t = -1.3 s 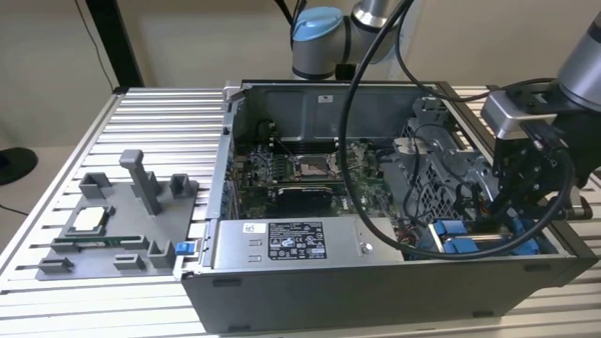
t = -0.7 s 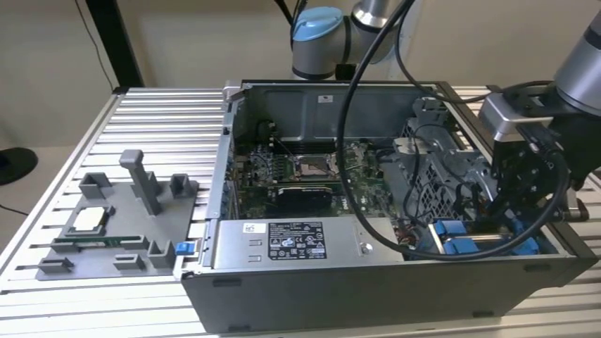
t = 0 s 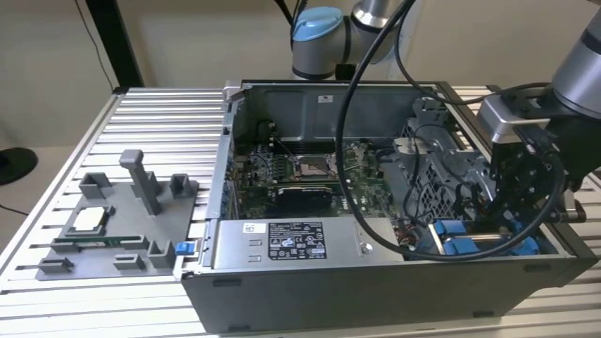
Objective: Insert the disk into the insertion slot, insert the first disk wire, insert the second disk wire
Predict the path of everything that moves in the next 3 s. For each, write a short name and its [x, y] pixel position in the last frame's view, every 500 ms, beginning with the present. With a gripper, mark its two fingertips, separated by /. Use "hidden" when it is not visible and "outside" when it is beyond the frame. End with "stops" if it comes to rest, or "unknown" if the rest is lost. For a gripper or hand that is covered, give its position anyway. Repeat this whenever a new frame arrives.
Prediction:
gripper: [495, 217]/[495, 217] [494, 217]/[494, 217] [484, 186]/[518, 241] [485, 184]/[520, 239] [489, 178]/[525, 233] [496, 168]/[534, 224] [498, 164]/[537, 220]

